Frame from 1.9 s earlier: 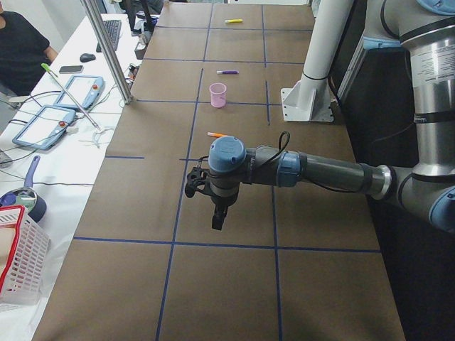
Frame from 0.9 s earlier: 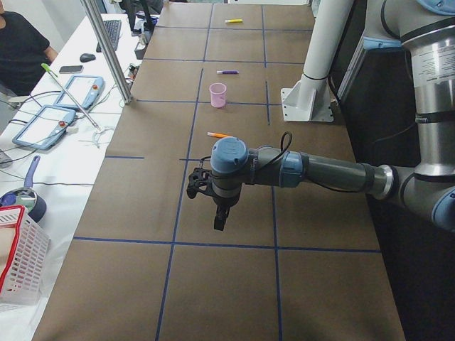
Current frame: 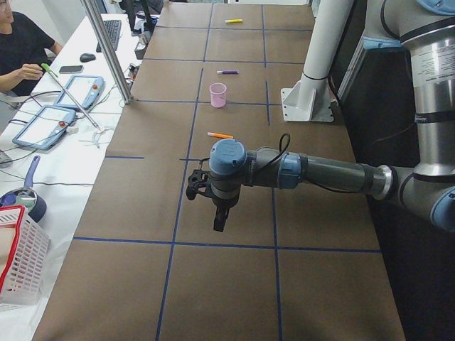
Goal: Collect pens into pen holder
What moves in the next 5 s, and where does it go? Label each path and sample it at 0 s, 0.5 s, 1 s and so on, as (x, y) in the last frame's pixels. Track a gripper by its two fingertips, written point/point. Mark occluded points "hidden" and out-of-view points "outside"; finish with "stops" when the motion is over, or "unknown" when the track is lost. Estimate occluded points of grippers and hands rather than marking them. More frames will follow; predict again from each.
green highlighter pen: hidden hidden hidden (223, 187) (223, 187) (223, 187) (223, 187) (223, 187) (222, 186) (222, 183) (220, 168)
robot's left gripper: (221, 227)/(228, 203) (214, 212)/(223, 190) (210, 195)/(218, 176) (211, 192)/(216, 174) (212, 190)/(216, 174) (213, 191)/(218, 176) (214, 191)/(217, 180) (215, 190)/(218, 181) (216, 188)/(217, 184) (216, 185)/(217, 182) (211, 160)/(212, 157)

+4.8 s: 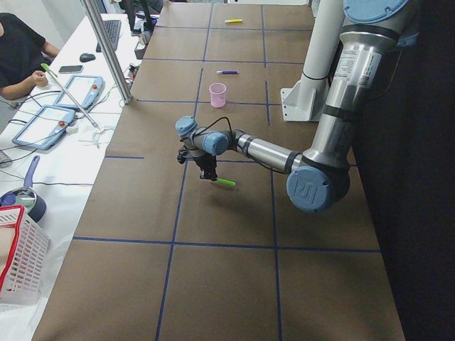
green highlighter pen: (222, 181) (217, 144) (213, 108) (211, 83) (211, 76) (212, 77) (215, 85) (217, 94) hidden hidden hidden
robot's left gripper: (213, 172)/(214, 169) (206, 132)/(207, 130) (204, 97)/(205, 95) (206, 77)/(207, 75) (204, 70)/(206, 68) (208, 73)/(209, 71) (209, 77)/(213, 73) (208, 80)/(214, 74) (198, 96)/(203, 89) (190, 108)/(194, 99) (189, 110)/(193, 101)
robot's right gripper: (235, 2)/outside (235, 2)/outside (235, 2)/outside (235, 2)/outside (235, 2)/outside (235, 1)/outside (235, 1)/outside (235, 2)/outside (232, 7)/(231, 2) (226, 15)/(226, 10) (228, 20)/(228, 16)

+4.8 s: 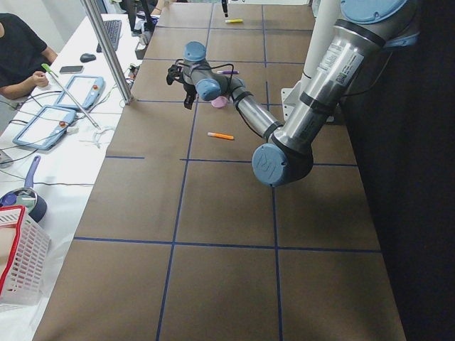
yellow highlighter pen: (234, 21) (234, 21) (234, 21) (234, 21) (234, 21) (234, 21) (230, 20) (226, 18) (222, 17) (214, 17) (206, 20)
robot's right gripper: (227, 19)/(227, 14) (230, 21)/(230, 16) (231, 22)/(231, 17) (231, 22)/(231, 18) (232, 22)/(232, 18) (232, 23)/(232, 19) (232, 23)/(232, 21) (231, 22)/(231, 21) (221, 18)/(220, 17) (212, 16)/(211, 15) (203, 20)/(201, 19)

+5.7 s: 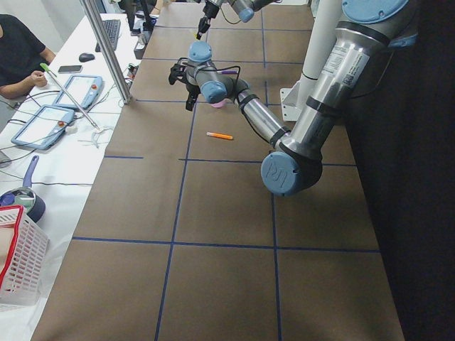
robot's left gripper: (191, 111)/(196, 98) (191, 111)/(196, 97) (191, 111)/(196, 97) (191, 111)/(196, 97) (191, 111)/(196, 97) (191, 111)/(196, 97) (191, 111)/(196, 96) (190, 113)/(196, 97) (193, 121)/(197, 106) (202, 132)/(206, 118) (210, 134)/(214, 122)
robot's right gripper: (199, 43)/(198, 42) (209, 61)/(209, 61) (212, 69)/(211, 68) (211, 74)/(211, 73) (211, 79)/(211, 77) (211, 79)/(211, 77) (213, 75)/(212, 71) (210, 72)/(209, 69) (206, 66)/(206, 63) (204, 55)/(205, 51) (204, 50)/(205, 47)

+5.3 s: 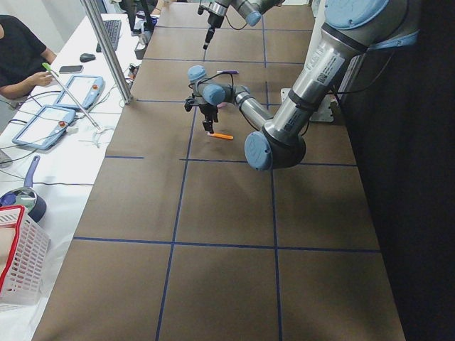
orange highlighter pen: (220, 136) (220, 136) (220, 136) (220, 136) (220, 136) (220, 134) (217, 120) (214, 98) (213, 78) stops
robot's left gripper: (212, 134)/(217, 123) (214, 137)/(218, 128) (217, 138)/(220, 131) (218, 138)/(220, 134) (218, 138)/(219, 135) (218, 137)/(219, 135) (214, 122)/(215, 120) (208, 97)/(210, 95) (208, 77)/(210, 75) (211, 74)/(213, 72) (213, 77)/(215, 76)

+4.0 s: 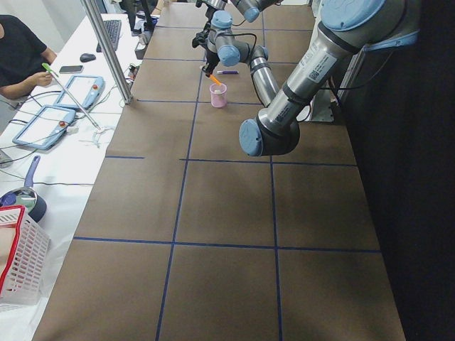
orange highlighter pen: (213, 77) (214, 79) (215, 80) (217, 81) (218, 88) (218, 92) (218, 92) (218, 92) hidden hidden hidden
robot's left gripper: (208, 77)/(210, 75) (211, 74)/(213, 72) (213, 77)/(215, 76) (215, 81)/(217, 80) (213, 84)/(220, 80) (209, 83)/(217, 78) (200, 99)/(209, 92) (194, 112)/(203, 103) (193, 116)/(203, 105) stops
robot's right gripper: (201, 43)/(202, 41) (200, 43)/(202, 40) (200, 42)/(202, 39) (200, 42)/(203, 39) (200, 42)/(203, 39) (202, 44)/(205, 41) (213, 55)/(217, 50) (225, 66)/(226, 60) (224, 72)/(225, 66) (225, 75)/(226, 70) (226, 75)/(227, 73)

